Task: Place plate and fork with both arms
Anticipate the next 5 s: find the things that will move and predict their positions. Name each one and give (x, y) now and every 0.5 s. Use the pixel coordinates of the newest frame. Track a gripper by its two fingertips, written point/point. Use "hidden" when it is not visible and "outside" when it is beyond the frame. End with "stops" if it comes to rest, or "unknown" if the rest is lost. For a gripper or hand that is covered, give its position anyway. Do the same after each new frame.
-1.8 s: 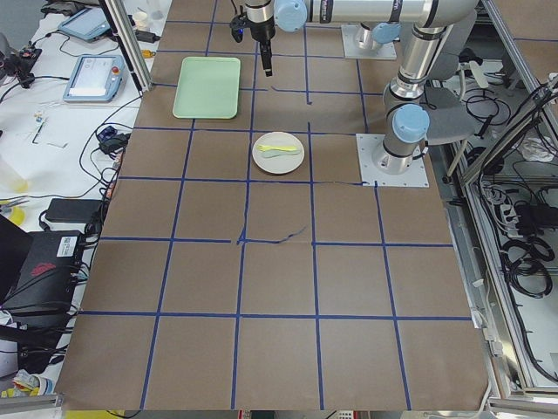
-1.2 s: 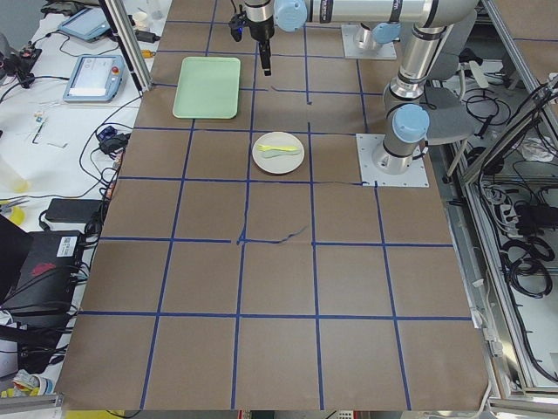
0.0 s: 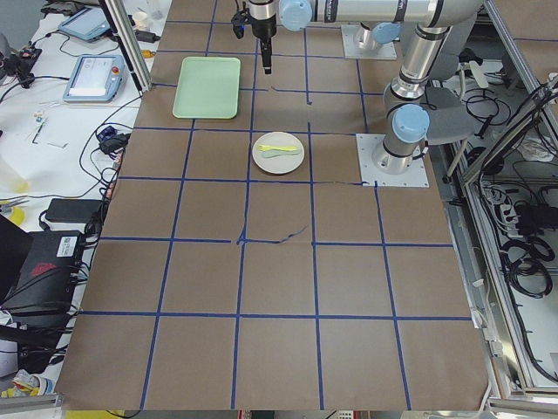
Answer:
round white plate: (278, 153) (278, 153) (278, 153) (278, 153) (278, 153) (278, 153) (279, 153) (279, 154) (263, 138) (244, 118) (230, 104)
robot's left gripper: (268, 74)/(267, 58) (268, 76)/(266, 59) (266, 83)/(264, 65) (265, 124)/(263, 104) (275, 164)/(275, 143) (285, 176)/(285, 163) (286, 181)/(286, 169) (282, 176)/(282, 175) (269, 165)/(269, 164) (252, 143)/(252, 142) (225, 114)/(225, 113)

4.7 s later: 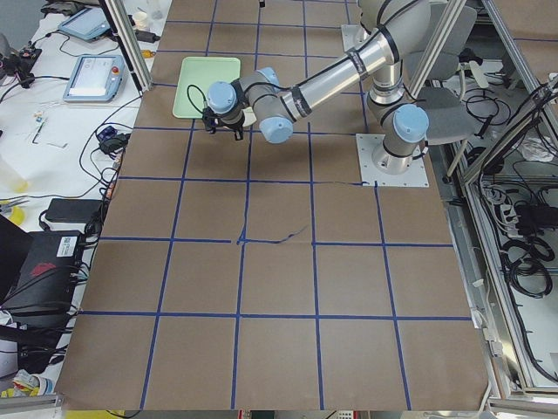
round white plate: (236, 111) (225, 100) (214, 88) (209, 83) stops
robot's left gripper: (241, 130)/(241, 129) (217, 107)/(217, 106) (210, 101)/(210, 100) (211, 101)/(211, 100) (213, 100)/(213, 99) (213, 99)/(212, 95) (212, 104)/(211, 85) (226, 109)/(228, 92) (234, 111)/(236, 93) (237, 110)/(239, 92) (241, 112)/(242, 94)
robot's right gripper: (262, 7)/outside (262, 8)/outside (263, 9)/outside (263, 9)/outside (263, 9)/outside (262, 9)/outside (244, 18)/(244, 5) (221, 36)/(222, 25) (211, 58)/(212, 50) (210, 71)/(211, 64) (212, 77)/(213, 70)

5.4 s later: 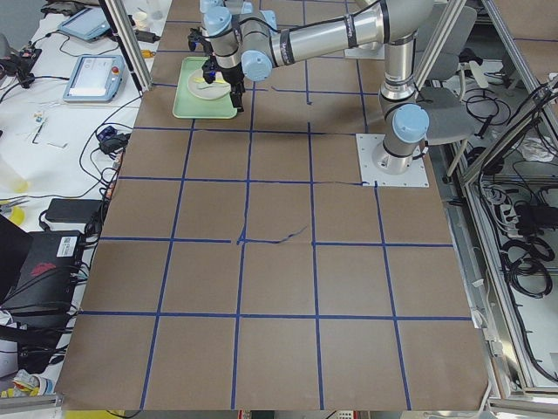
yellow plastic fork: (210, 79) (210, 78) (210, 77) (210, 74) (209, 68) (209, 61) (210, 61) (211, 66) stops
robot's left gripper: (242, 112)/(243, 94) (242, 113)/(243, 95) (242, 113)/(243, 95) (242, 113)/(243, 95) (242, 113)/(243, 95) (242, 112)/(243, 95) (242, 112)/(243, 95) (241, 112)/(243, 94) (243, 106)/(245, 88) (256, 92)/(255, 76) (264, 83)/(265, 67)
robot's right gripper: (213, 80)/(214, 73) (214, 83)/(215, 76) (215, 83)/(215, 77) (215, 80)/(215, 78) (213, 69)/(214, 68) (212, 58)/(212, 57) (214, 62)/(214, 61) (213, 59)/(214, 51) (223, 40)/(224, 28) (245, 18)/(245, 6) (255, 8)/outside

